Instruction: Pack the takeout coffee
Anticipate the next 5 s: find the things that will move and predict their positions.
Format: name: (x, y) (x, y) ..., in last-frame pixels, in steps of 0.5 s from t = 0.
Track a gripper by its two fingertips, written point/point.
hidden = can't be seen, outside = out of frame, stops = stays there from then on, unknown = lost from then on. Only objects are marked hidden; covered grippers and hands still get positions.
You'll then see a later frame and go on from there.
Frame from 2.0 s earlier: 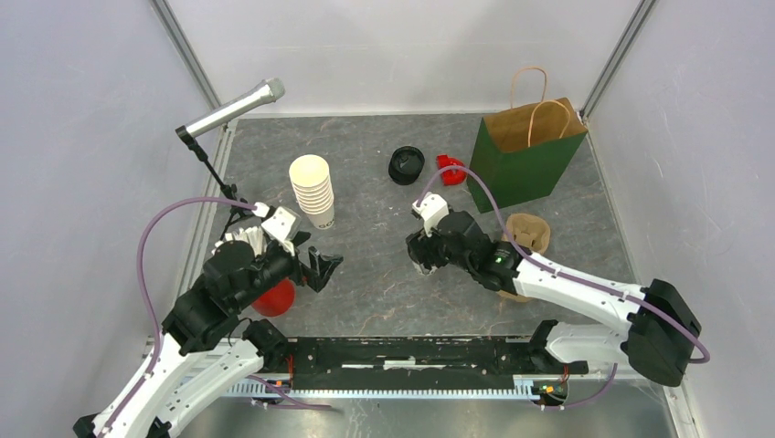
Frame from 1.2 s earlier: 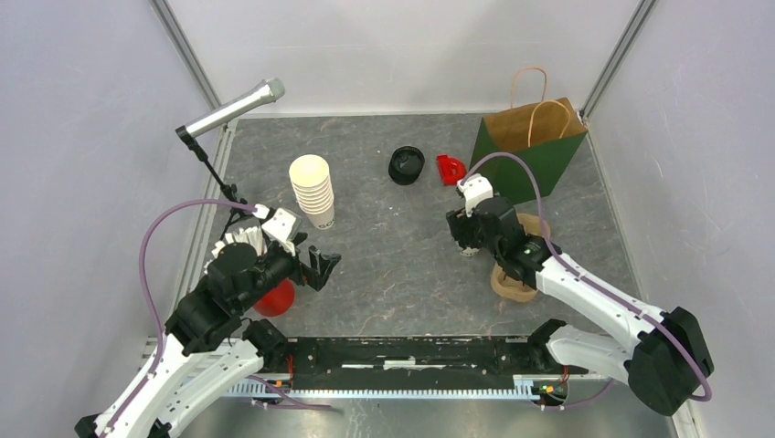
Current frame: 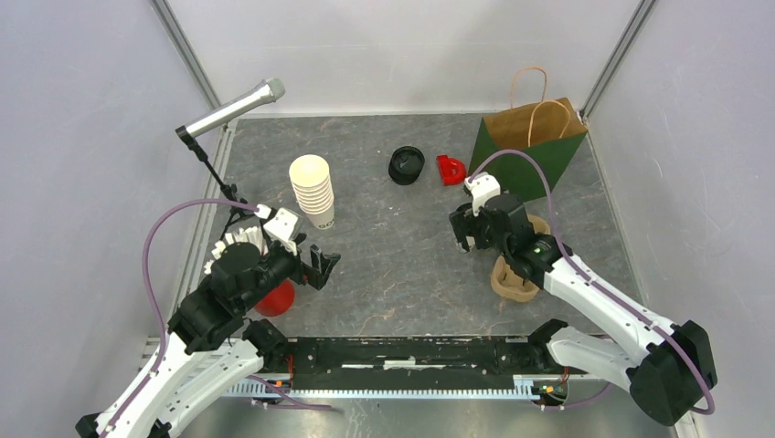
white paper cup: (310, 178) (310, 178) hidden hidden hidden hidden hidden hidden hidden (318, 171) (333, 156)
robot's left gripper: (308, 234)/(338, 252) (299, 229)/(333, 243) (319, 185)/(342, 193) (320, 170)/(332, 175) (321, 172)/(328, 176) (321, 173)/(329, 177) (325, 177)/(328, 179) (329, 179)/(330, 180) (330, 176)/(330, 176) (328, 169)/(328, 169) (329, 143)/(329, 143)
robot's right gripper: (457, 232)/(489, 217) (450, 228)/(479, 212) (442, 235)/(468, 215) (445, 244)/(470, 221) (447, 250)/(472, 226) (451, 249)/(476, 225) (452, 249)/(478, 225) (452, 249)/(478, 226) (452, 249)/(479, 226) (450, 251)/(475, 229) (452, 244)/(479, 220)

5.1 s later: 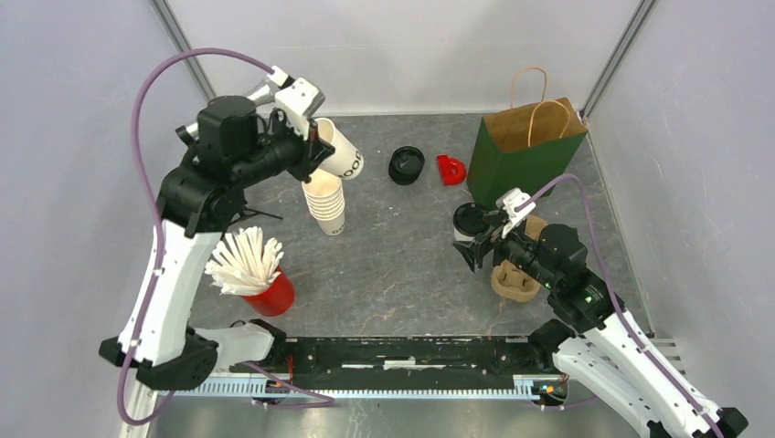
white paper cup: (339, 150) (387, 229) (385, 254) hidden hidden (390, 256) stops
robot's left gripper: (334, 148)/(334, 148) (386, 223)/(386, 223) (391, 252)/(391, 252) (402, 261)/(402, 262) (396, 213)/(424, 241) (319, 220)/(351, 246) (310, 232)/(340, 258) stops
robot's right gripper: (453, 241)/(481, 218) (467, 232)/(499, 214) (479, 225)/(513, 210) (473, 230)/(506, 213) (465, 227)/(495, 211) (416, 217)/(438, 206) (406, 161)/(416, 159) (418, 150)/(426, 148) (422, 159)/(427, 158) (423, 158)/(423, 158) (422, 150)/(422, 150)

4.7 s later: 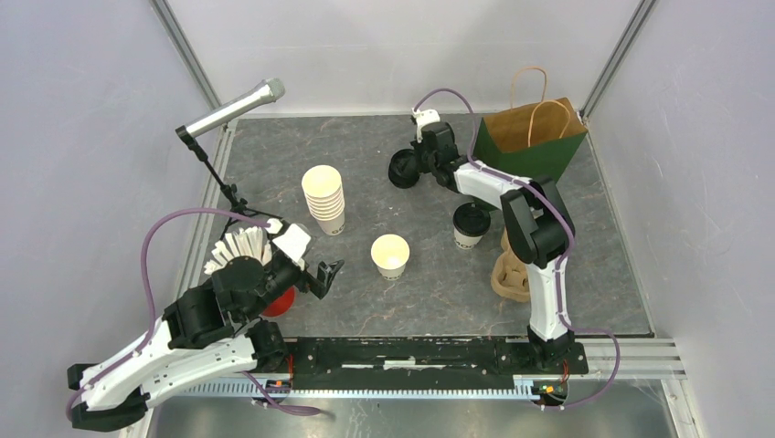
black cup lid: (406, 165) (405, 157) (404, 155) (403, 157) (403, 163) (404, 166) (405, 166) (406, 164) (406, 159) (408, 164) (408, 196)
robot's left gripper: (312, 233)/(343, 258) (312, 232)/(343, 257) (313, 232)/(343, 257) (315, 233)/(345, 258) (315, 233)/(345, 258) (317, 233)/(347, 259) (317, 233)/(347, 258) (318, 233)/(347, 259) (318, 233)/(347, 259) (319, 232)/(349, 257) (342, 230)/(360, 268)
robot's right gripper: (422, 157)/(422, 157) (422, 145)/(422, 145) (418, 148)/(418, 148) (417, 148)/(417, 148) (416, 151)/(420, 150) (395, 158)/(401, 154) (394, 168)/(396, 167) (395, 167)/(395, 167) (393, 162)/(393, 162) (393, 155)/(393, 155) (400, 214)/(400, 214)

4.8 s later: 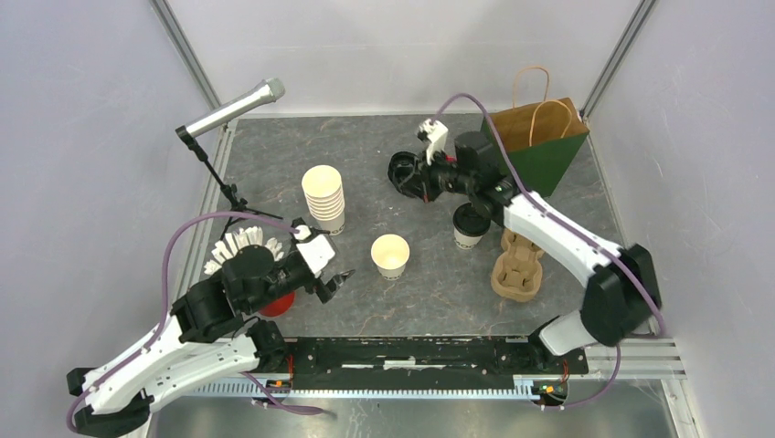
black cup lid: (413, 182) (398, 227) (389, 252) (387, 258) (388, 255) (387, 270) (383, 299) (381, 301) hidden hidden hidden
robot's left gripper: (332, 233)/(355, 267) (364, 237)/(369, 280) (384, 241)/(382, 283) (388, 255)/(386, 275) (387, 268)/(386, 274) (393, 260)/(394, 262) (380, 243)/(391, 259) (350, 256)/(376, 277) (312, 226)/(340, 254) (301, 226)/(331, 256) (302, 227)/(332, 256)
robot's right gripper: (400, 187)/(400, 187) (394, 252)/(394, 252) (390, 266)/(390, 266) (390, 268)/(390, 268) (390, 266)/(390, 266) (414, 268)/(425, 234) (423, 253)/(443, 226) (417, 291)/(438, 267) (383, 323)/(406, 296) (360, 315)/(385, 291) (364, 307)/(390, 284)

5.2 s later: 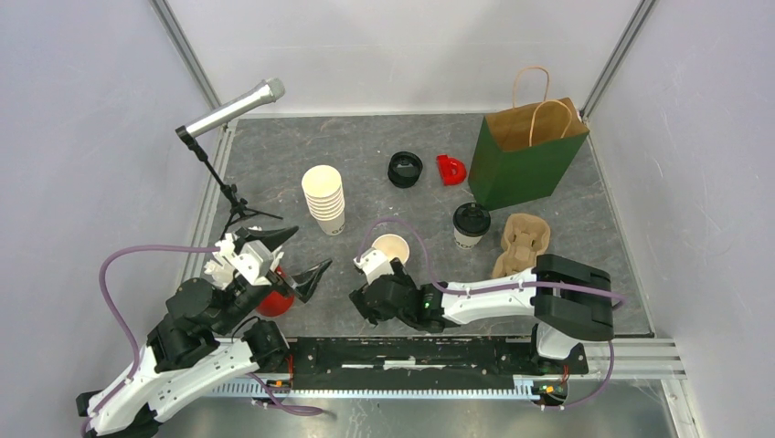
black cup lid: hidden hidden hidden (389, 281) (386, 245) stops
robot's left gripper: (301, 227)/(331, 255) (300, 226)/(330, 254) (297, 225)/(329, 251) (298, 224)/(332, 242) (295, 224)/(330, 238) (279, 226)/(313, 239) (281, 225)/(315, 238) stops
robot's right gripper: (364, 307)/(390, 285) (366, 310)/(392, 287) (371, 313)/(392, 292) (381, 290)/(403, 267) (379, 249)/(403, 228) (378, 250)/(400, 228) stops

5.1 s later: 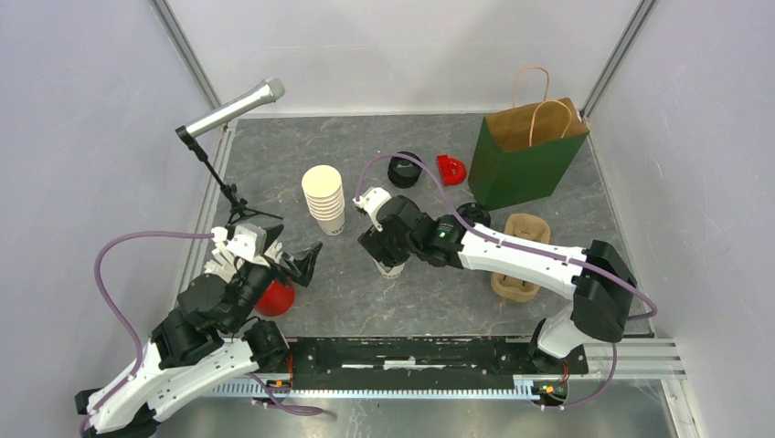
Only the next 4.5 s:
robot's left gripper: (286, 224)/(320, 239) (287, 224)/(321, 240) (288, 224)/(322, 240) (288, 224)/(322, 240) (291, 226)/(325, 242) (301, 225)/(335, 242) (338, 214)/(369, 231) (360, 225)/(390, 238) (358, 234)/(386, 242) (363, 240)/(389, 247)
robot's right gripper: (379, 255)/(401, 231) (378, 255)/(400, 231) (381, 259)/(402, 235) (378, 256)/(399, 232) (375, 253)/(398, 227) (384, 251)/(407, 226) (417, 241)/(432, 230) (425, 252)/(439, 241) stops

